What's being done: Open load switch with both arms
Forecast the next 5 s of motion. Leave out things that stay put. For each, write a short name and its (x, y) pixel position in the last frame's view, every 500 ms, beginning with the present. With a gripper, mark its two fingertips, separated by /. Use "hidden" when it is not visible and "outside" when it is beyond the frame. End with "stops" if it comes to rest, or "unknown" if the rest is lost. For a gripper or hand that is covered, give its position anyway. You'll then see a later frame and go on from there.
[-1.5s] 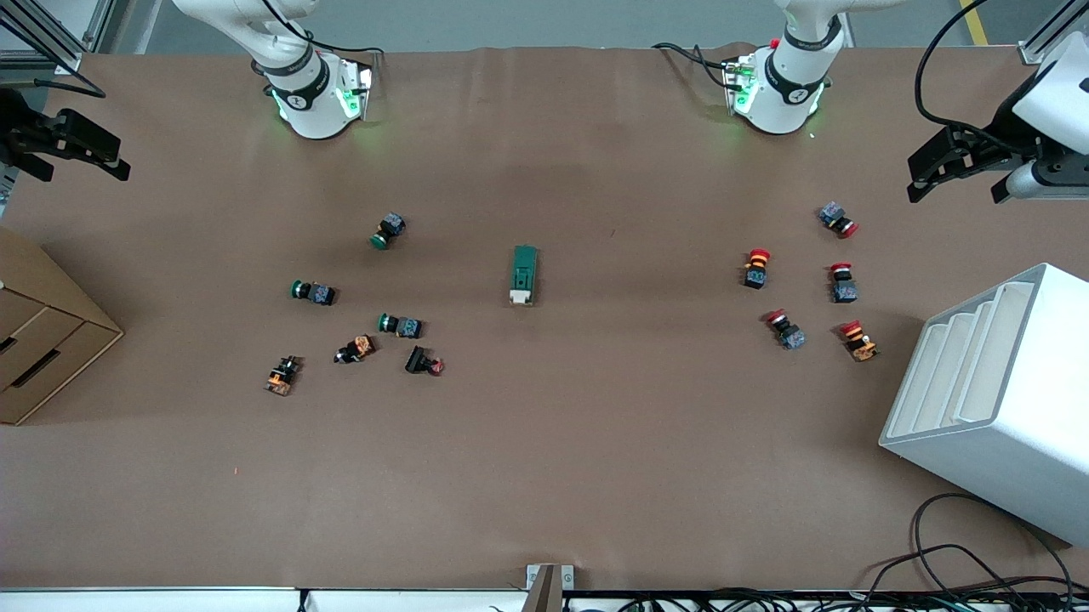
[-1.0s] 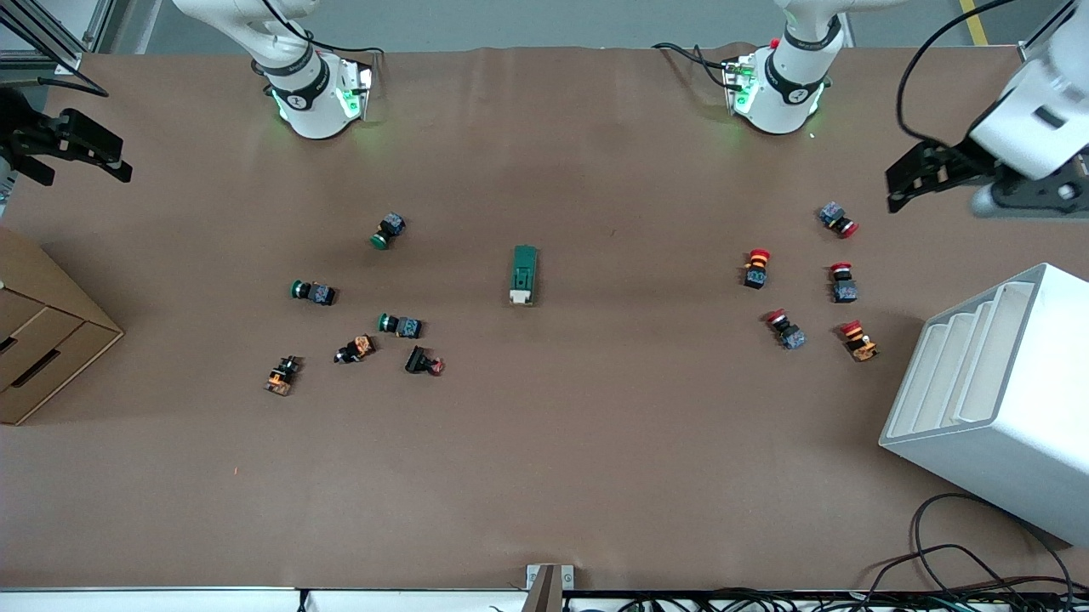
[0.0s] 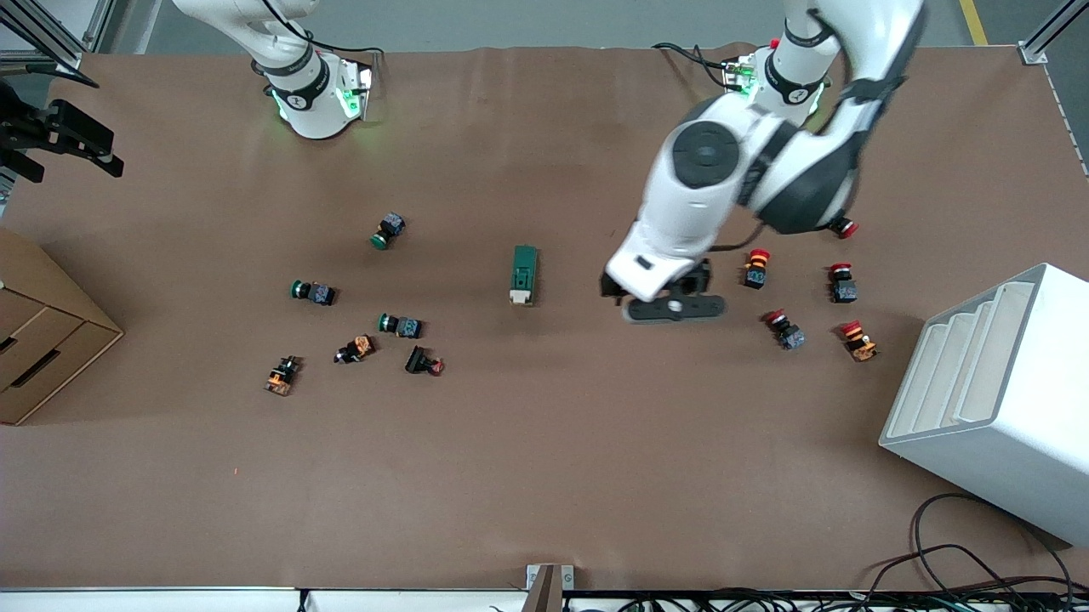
robot's left gripper: (622, 301)/(678, 299) (548, 300)/(596, 289) (520, 279)/(565, 271) (514, 273)/(557, 272) (501, 259)/(543, 261) stops
robot's right gripper: (45, 176)/(119, 170) (57, 193)/(129, 188) (84, 255)/(147, 254) (107, 266)/(165, 277) (210, 267)/(259, 296) (308, 280)/(347, 317) (401, 288)/(425, 331) (471, 278)/(480, 323) (507, 276)/(509, 320) (521, 264)/(522, 308) (517, 253)/(519, 297)

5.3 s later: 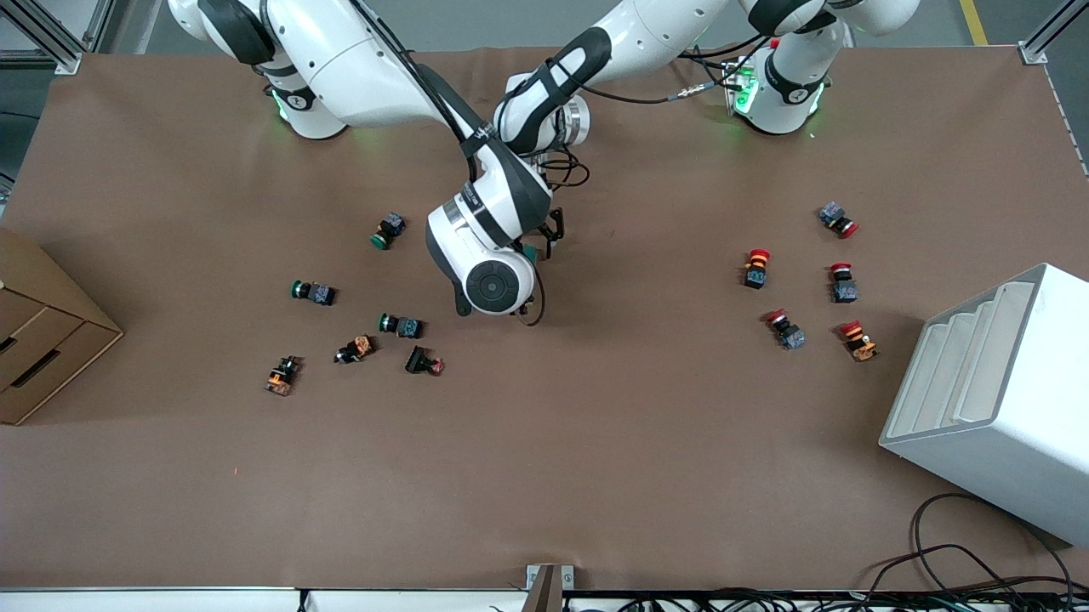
robot's left gripper: (507, 255)/(547, 257) (507, 255)/(547, 257) (507, 255)/(547, 257) (507, 255)/(547, 257) (507, 256)/(547, 258) (507, 257)/(548, 259) (508, 260)/(549, 262) (503, 263)/(545, 264) (496, 257)/(541, 255) (516, 284)/(566, 273) (583, 329)/(635, 303)
robot's right gripper: (518, 248)/(522, 292) (513, 227)/(521, 270) (515, 223)/(523, 266) (516, 220)/(525, 262) (516, 219)/(525, 261) (510, 223)/(522, 266) (446, 273)/(472, 314) (322, 315)/(369, 342) (200, 329)/(261, 336) (93, 311)/(160, 309) (67, 300)/(135, 297)

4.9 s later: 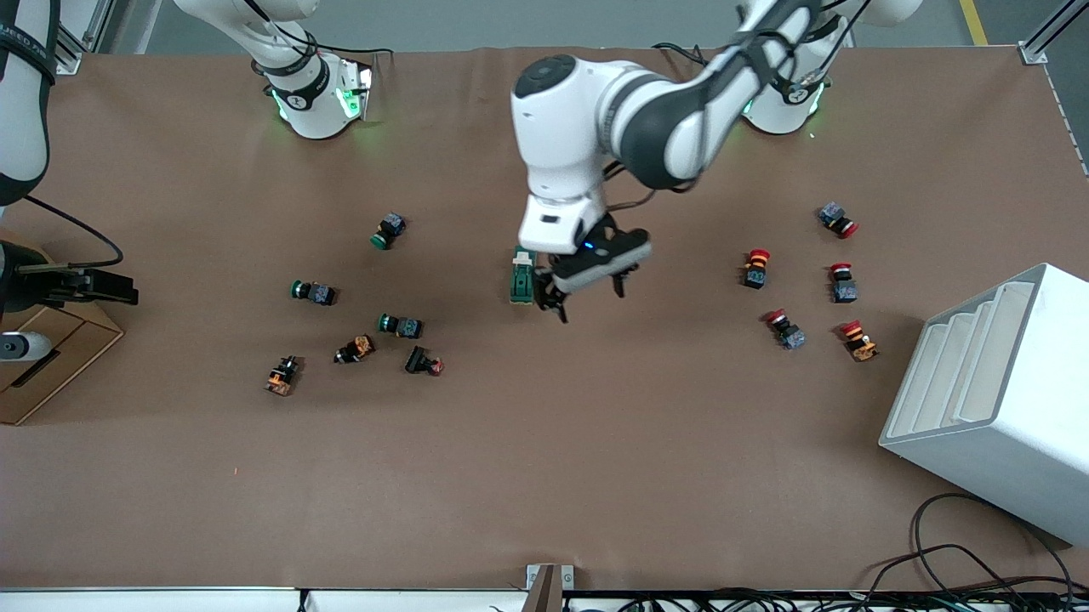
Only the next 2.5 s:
robot's left gripper: (564, 320)/(616, 297) (642, 348)/(697, 318) (793, 280)/(864, 262) (938, 216)/(1019, 213) (939, 187)/(1017, 187) (931, 165)/(1009, 166)
robot's right gripper: (64, 301)/(133, 298) (70, 282)/(138, 278) (59, 251)/(128, 246) (65, 208)/(135, 202) (45, 176)/(117, 171) (39, 165)/(112, 161)

